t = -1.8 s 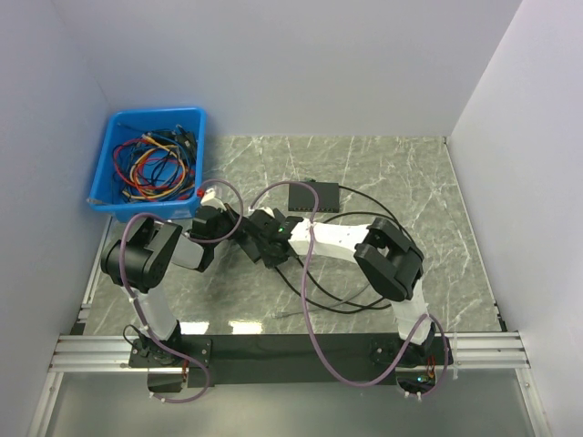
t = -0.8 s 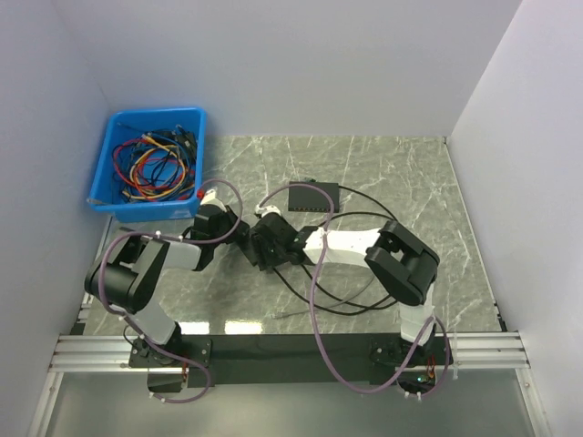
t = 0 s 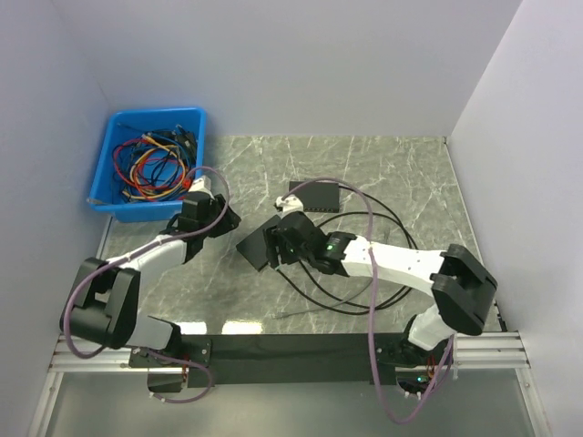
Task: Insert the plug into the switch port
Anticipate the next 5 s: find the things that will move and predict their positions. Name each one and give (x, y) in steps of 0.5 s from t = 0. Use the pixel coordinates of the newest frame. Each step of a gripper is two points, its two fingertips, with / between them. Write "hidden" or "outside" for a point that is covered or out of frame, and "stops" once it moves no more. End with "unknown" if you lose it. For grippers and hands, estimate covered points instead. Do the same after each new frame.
flat black switch box: (268, 242) (268, 242) (268, 242) (268, 242) (258, 248) (230, 263) stops
black cable with teal-banded plugs: (351, 252) (351, 252) (351, 252) (351, 252) (347, 254) (337, 259) stops
robot's left gripper: (227, 223)/(239, 218) (224, 227)/(236, 222) (225, 232)/(236, 228) (225, 230)/(236, 226) (223, 232)/(233, 228) (216, 232)/(227, 228) (218, 232)/(228, 228) (265, 231)/(275, 231) (261, 229)/(272, 229) (253, 223)/(264, 223) (267, 203)/(277, 202)
robot's right gripper: (268, 254)/(289, 247) (275, 257)/(297, 251) (270, 228)/(291, 225) (271, 227)/(292, 225) (263, 236)/(284, 233) (233, 249)/(253, 242) (269, 230)/(292, 222) (317, 232)/(342, 231) (303, 257)/(324, 253) (290, 257)/(311, 252) (318, 201)/(338, 207)

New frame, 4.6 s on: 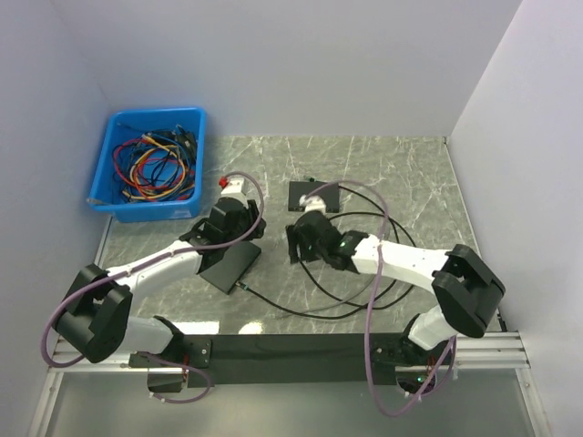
black multi-port network switch: (313, 197) (313, 197) (313, 197) (309, 197) (290, 206) (272, 219) (278, 223) stops
robot's left gripper: (252, 222)/(264, 222) (269, 202)/(279, 201) (280, 202)/(289, 201) (286, 199)/(295, 199) (267, 220)/(276, 219) (251, 236)/(260, 234) (251, 227)/(261, 225) (249, 221)/(259, 220) (242, 210)/(252, 209) (237, 217)/(248, 216) (236, 218)/(247, 217)
robot's right gripper: (290, 252)/(312, 248) (319, 201)/(339, 206) (321, 193)/(340, 201) (317, 192)/(335, 199) (290, 197)/(309, 200) (268, 207)/(288, 207) (280, 208)/(303, 206) (306, 233)/(329, 231) (303, 258)/(325, 252) (293, 276)/(314, 268) (298, 268)/(305, 266)

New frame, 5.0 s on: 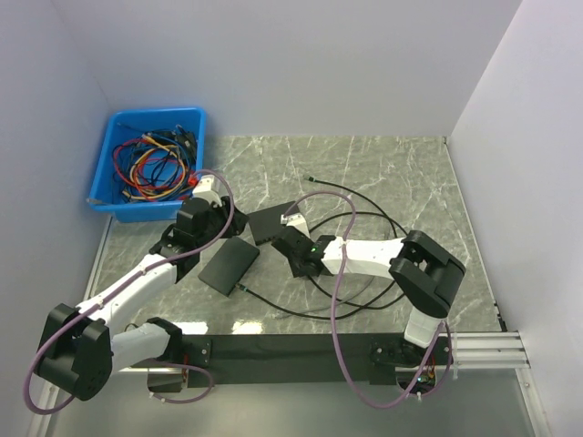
black cable with gold plugs: (359, 261) (355, 265) (352, 265) (347, 268) (345, 269) (343, 269) (341, 270) (338, 269) (319, 248) (315, 237) (317, 236)
black cable with teal-banded plugs: (337, 259) (337, 259) (337, 260) (337, 268) (337, 269) (336, 270) (335, 270) (334, 270) (326, 266) (322, 263) (322, 262)
grey network cable: (351, 290) (351, 291) (353, 299) (353, 310) (352, 314) (351, 315) stops
robot's left gripper: (236, 218)/(247, 216) (211, 214)/(224, 211) (213, 211)/(225, 208) (261, 225)/(270, 229) (271, 233)/(277, 241) (274, 237)/(279, 243) (275, 239)/(275, 241) (267, 234)/(269, 235) (233, 198)/(235, 197) (227, 179)/(228, 179) (236, 174)/(237, 173)
robot's right gripper: (298, 268)/(304, 266) (301, 268)/(301, 268) (300, 261)/(300, 261) (294, 269)/(294, 269) (290, 268)/(290, 268) (286, 269)/(286, 269) (283, 270)/(283, 270) (285, 263)/(296, 257) (290, 258)/(303, 252) (296, 258)/(310, 252) (298, 260)/(311, 253)

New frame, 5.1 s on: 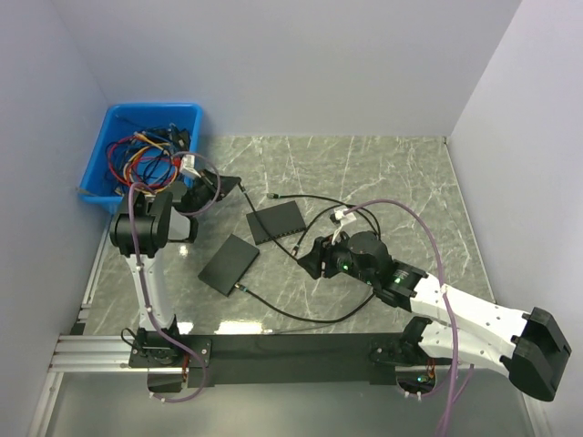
black cable with gold plugs: (317, 237) (312, 230) (318, 240) (324, 250) (324, 250) (324, 251) (325, 253) (332, 261) (335, 263) (340, 262) (342, 259)
robot's left gripper: (237, 178)/(238, 177) (221, 162)/(222, 161) (240, 197)/(242, 196) (242, 210)/(244, 209) (242, 211)/(244, 210) (243, 211)/(244, 210) (244, 212)/(246, 211) (214, 207)/(238, 198) (222, 194)/(244, 189) (239, 190)/(257, 188) (249, 195)/(264, 193)
robot's right gripper: (298, 260)/(311, 254) (301, 258)/(314, 252) (271, 217)/(286, 209) (252, 227)/(265, 219) (247, 224)/(255, 219) (249, 225)/(251, 224) (251, 227)/(254, 226) (266, 249)/(268, 248) (275, 252)/(278, 252) (283, 247)/(286, 247) (286, 238)/(288, 237)

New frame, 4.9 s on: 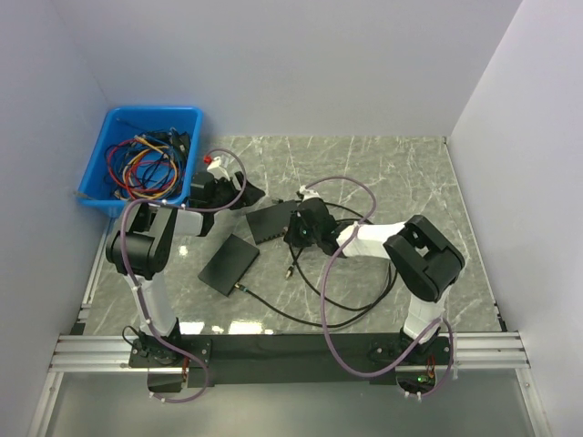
black cable with gold plugs: (343, 259) (341, 253) (344, 249) (343, 252) (336, 262) (367, 269) (357, 207) (368, 163) (413, 132) (410, 149) (378, 190)
robot's left gripper: (248, 195)/(263, 192) (252, 200)/(265, 197) (250, 207)/(262, 203) (245, 208)/(258, 204) (240, 201)/(254, 198) (239, 201)/(253, 198) (238, 198)/(252, 195) (242, 199)/(256, 197) (249, 202)/(263, 201) (253, 203)/(267, 201) (253, 201)/(268, 199)
robot's right gripper: (286, 239)/(289, 239) (282, 227)/(285, 227) (285, 212)/(288, 212) (287, 218)/(289, 218) (263, 253)/(265, 253) (295, 247)/(297, 247) (334, 128)/(337, 128) (400, 51)/(403, 52) outside outside (519, 26)/(523, 27)

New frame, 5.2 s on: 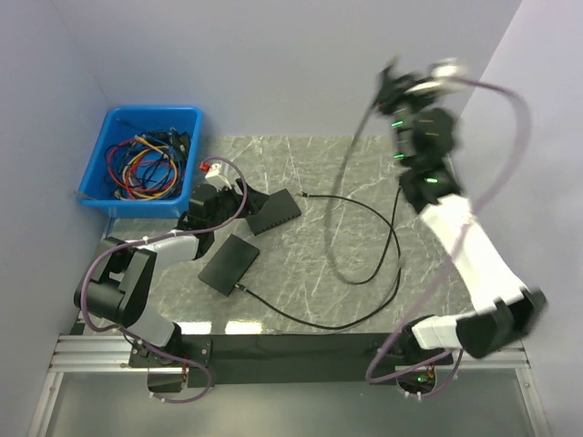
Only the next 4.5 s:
black cable with gold plugs: (363, 209) (352, 254) (349, 267) (347, 272) (347, 271) stops
black cable with teal-banded plugs: (335, 265) (336, 269) (339, 277) stops
grey network cable: (351, 313) (350, 317) (349, 327) (349, 331) stops
robot's left gripper: (252, 198)/(268, 196) (239, 199)/(254, 193) (242, 190)/(257, 185) (249, 193)/(261, 190) (251, 203)/(262, 200) (252, 204)/(263, 200) (251, 204)/(263, 201) (252, 205)/(264, 203) (257, 204)/(267, 205) (260, 203)/(266, 203)
robot's right gripper: (383, 71)/(387, 72) (325, 186)/(327, 186) (280, 248)/(282, 248) (273, 247)/(275, 247) (274, 244)/(276, 243) (274, 241)/(276, 241) (275, 238)/(277, 238) stops

